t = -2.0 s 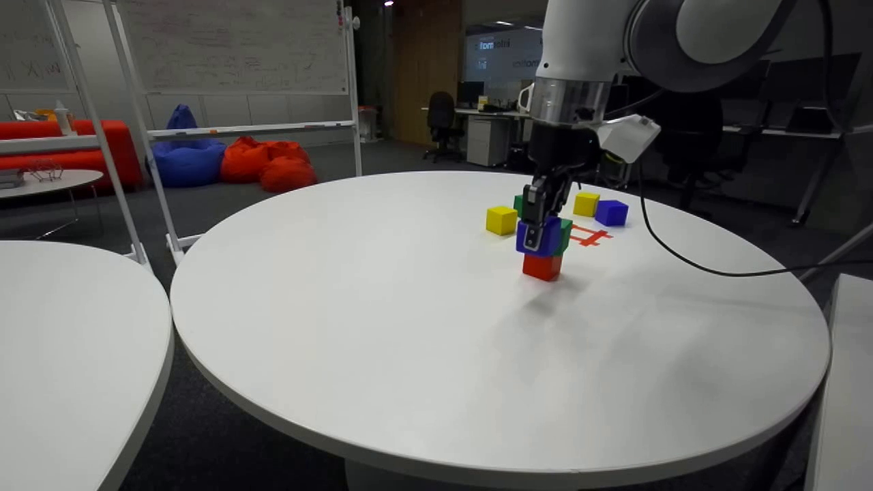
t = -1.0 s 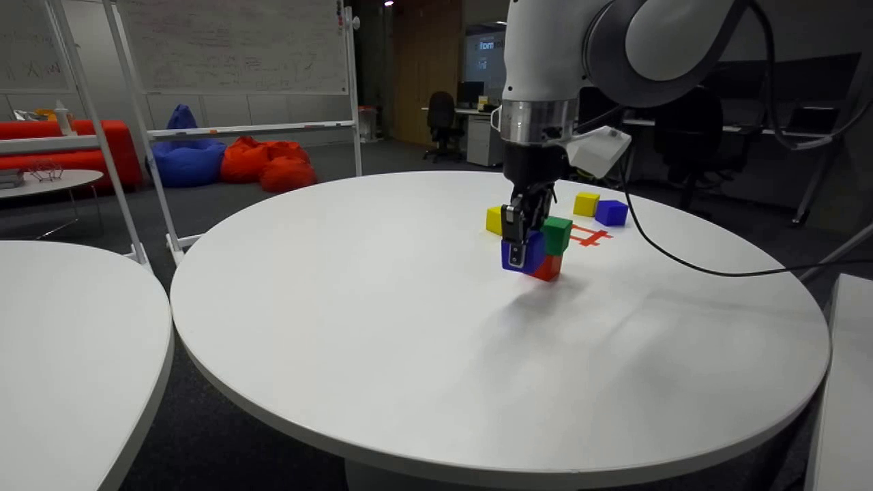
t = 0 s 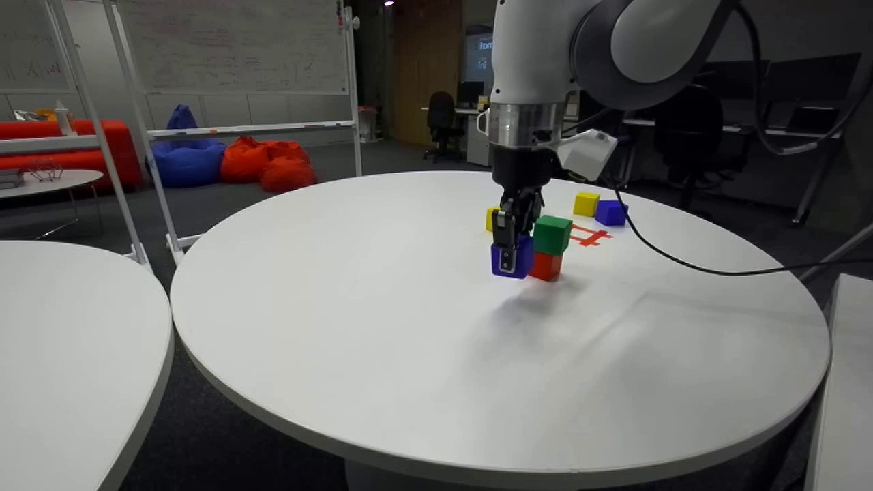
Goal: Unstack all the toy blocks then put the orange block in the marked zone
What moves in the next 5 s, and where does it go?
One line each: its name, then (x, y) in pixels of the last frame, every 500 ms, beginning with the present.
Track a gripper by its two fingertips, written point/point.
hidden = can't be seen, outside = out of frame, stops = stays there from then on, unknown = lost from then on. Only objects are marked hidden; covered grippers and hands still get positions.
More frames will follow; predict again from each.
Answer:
blue block: (513, 256) (515, 286) (507, 297) stops
gripper: (518, 254)/(507, 269) (521, 246)/(504, 268) (521, 242)/(502, 267) (521, 241)/(502, 266) (522, 240)/(502, 265) (522, 240)/(502, 265) (522, 240)/(502, 265) (522, 240)/(502, 265) (508, 241)/(489, 266) stops

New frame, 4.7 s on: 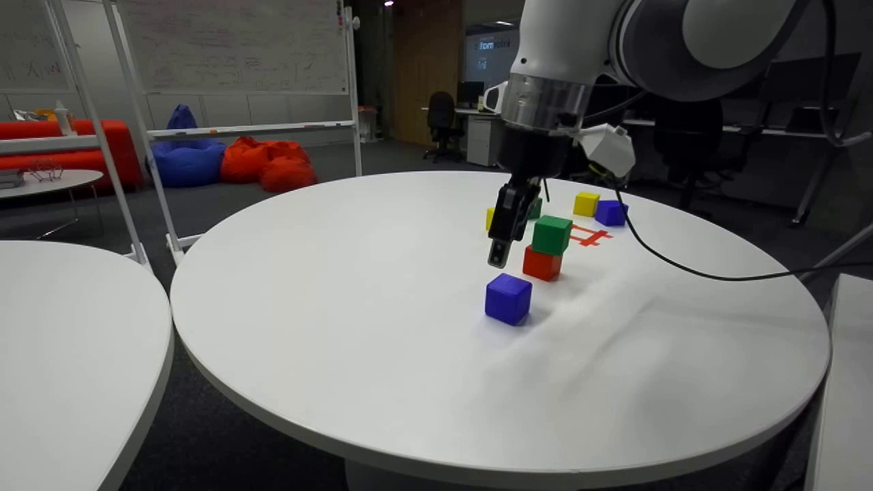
gripper: (511, 239)/(495, 264) (511, 240)/(495, 265) (513, 235)/(495, 261) (515, 221)/(493, 249) (537, 212)/(515, 239) (567, 203)/(545, 224) (580, 196)/(562, 218) (579, 194)/(560, 215) (586, 180)/(562, 196) (591, 169)/(566, 182) (604, 187)/(575, 198)

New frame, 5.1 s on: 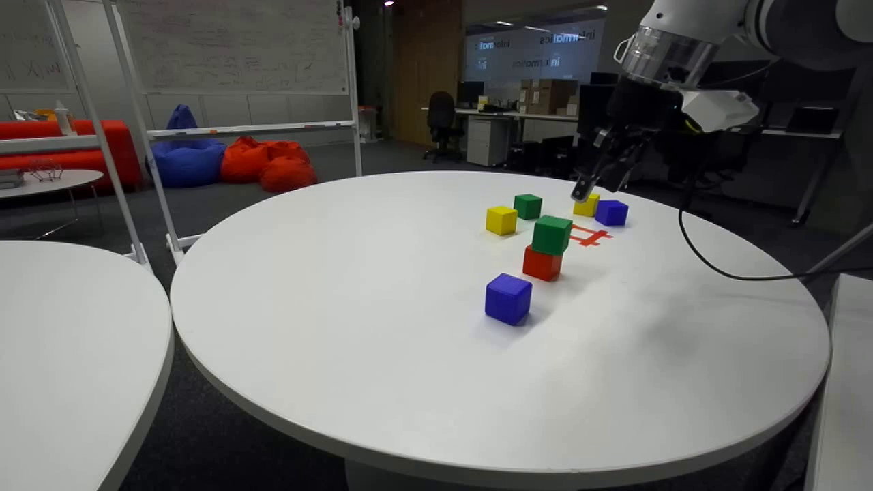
gripper: (605, 189)/(576, 200) (614, 196)/(583, 206) (613, 196)/(583, 207) (609, 197)/(583, 215) (593, 204)/(573, 226) (588, 200)/(567, 222) (606, 193)/(585, 218) (609, 186)/(590, 212) (586, 199)/(575, 219) stops

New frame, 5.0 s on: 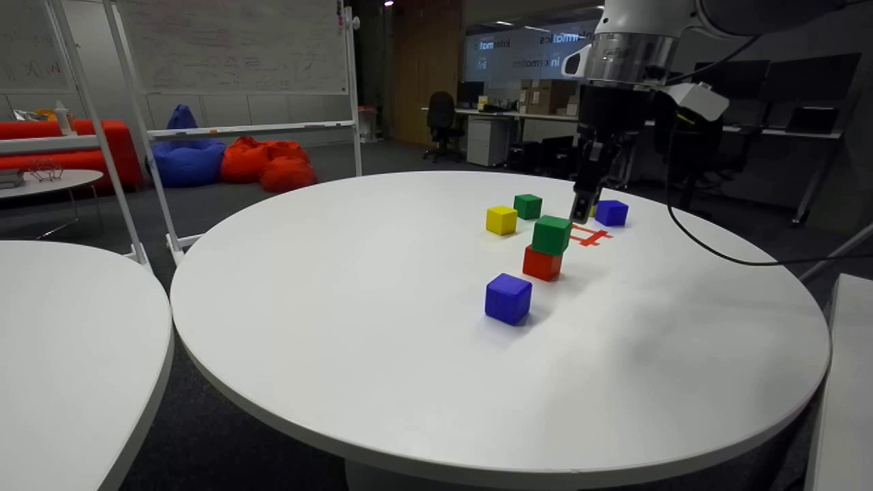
gripper: (587, 204)/(576, 222) (591, 195)/(578, 211) (596, 187)/(582, 201) (596, 189)/(582, 204) (588, 201)/(573, 215) (574, 211)/(558, 225) (567, 217)/(551, 232) (567, 218)/(550, 233) (576, 229)/(558, 245) (576, 232)/(558, 248) (567, 227)/(550, 242)

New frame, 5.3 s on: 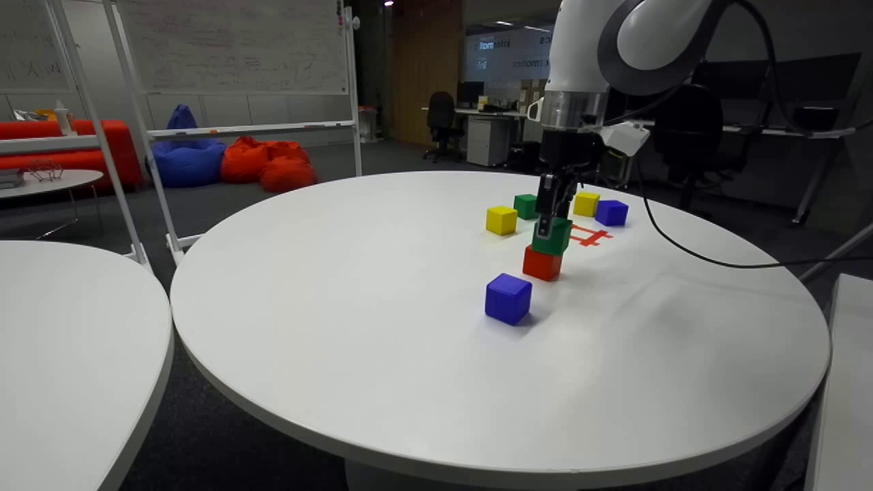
green block: (551, 235) (551, 235) (551, 235) (551, 235) (552, 234) (552, 233) (553, 234) (565, 226) (574, 217) (614, 295) (662, 375)
gripper: (558, 222)/(543, 237) (560, 223)/(545, 238) (561, 230)/(546, 246) (561, 231)/(546, 247) (560, 234)/(546, 248) (557, 240)/(548, 249) (557, 241)/(548, 250) (566, 232)/(560, 243) (575, 222)/(569, 238) stops

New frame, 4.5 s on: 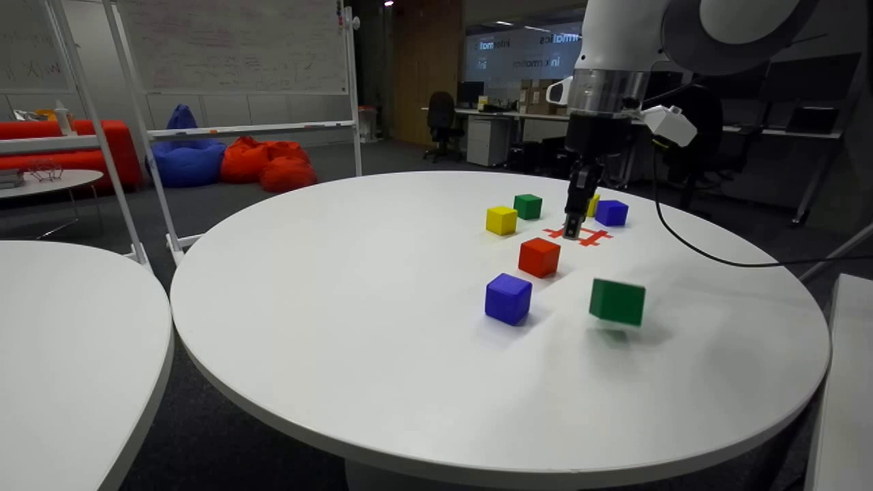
green block: (617, 301) (665, 381) (668, 391) stops
gripper: (575, 221)/(569, 238) (575, 221)/(569, 238) (575, 221)/(569, 238) (575, 221)/(569, 238) (575, 221)/(569, 238) (576, 217)/(569, 237) (572, 216)/(560, 234) (553, 222)/(532, 232) (554, 225)/(531, 234) (558, 222)/(528, 227) (568, 213)/(534, 214)

